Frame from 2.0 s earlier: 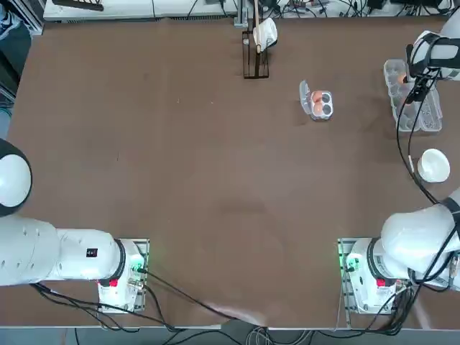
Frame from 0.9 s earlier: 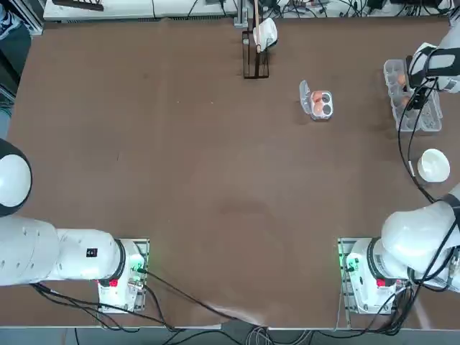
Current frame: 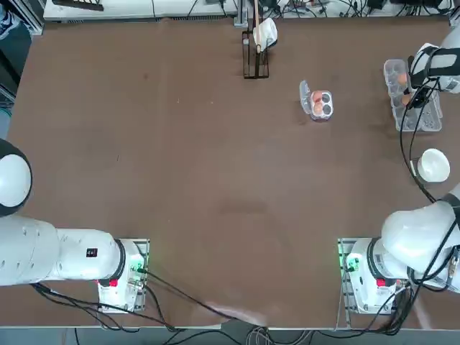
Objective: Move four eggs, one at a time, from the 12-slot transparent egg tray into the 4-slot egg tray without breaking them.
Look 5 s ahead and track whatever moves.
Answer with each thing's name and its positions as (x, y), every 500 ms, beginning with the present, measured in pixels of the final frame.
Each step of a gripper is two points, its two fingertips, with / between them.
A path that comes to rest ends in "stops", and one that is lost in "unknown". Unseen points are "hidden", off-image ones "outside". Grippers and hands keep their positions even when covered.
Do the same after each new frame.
brown egg: (406, 100) (408, 99) (408, 83) (409, 68) (377, 69) (356, 77) (339, 89) (331, 103) (329, 107) stops
right gripper: (408, 109)/(405, 93) (409, 108)/(406, 93) (409, 92)/(407, 77) (408, 77)/(408, 61) (375, 77)/(378, 63) (353, 83)/(358, 72) (335, 94)/(341, 84) (326, 108)/(332, 98) (325, 111)/(331, 101) stops

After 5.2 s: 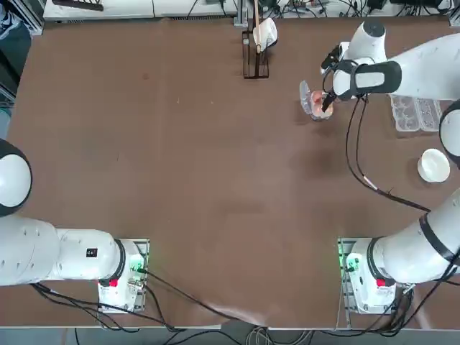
right gripper: (323, 111)/(330, 101) (346, 99)/(352, 88) (376, 88)/(381, 73) (395, 80)/(397, 62) (401, 79)/(400, 59) (404, 83)/(401, 64) (404, 87)/(401, 68) (402, 88)/(400, 70) (403, 86)/(400, 70) (404, 82)/(401, 67) (401, 78)/(399, 64)

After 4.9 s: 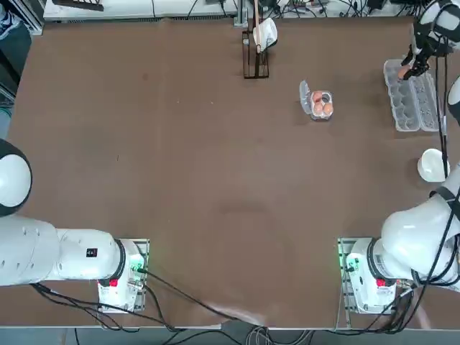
brown egg: (404, 73) (390, 68) (375, 63) (358, 66) (339, 75) (329, 82) (328, 88) (328, 91) (327, 93) stops
right gripper: (405, 79)/(402, 65) (389, 74)/(389, 62) (373, 69)/(376, 58) (354, 71)/(360, 61) (334, 81)/(340, 70) (324, 88)/(330, 77) (324, 93)/(329, 83) (324, 95)/(329, 84) (324, 96)/(329, 86) (330, 87)/(338, 77) (342, 67)/(356, 58)

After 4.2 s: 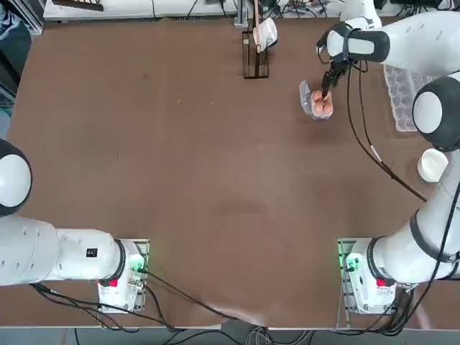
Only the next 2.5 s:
right gripper: (323, 97)/(328, 87) (336, 77)/(347, 68) (349, 57)/(365, 48) (360, 39)/(382, 32) (371, 24)/(395, 23) (376, 17)/(401, 19)

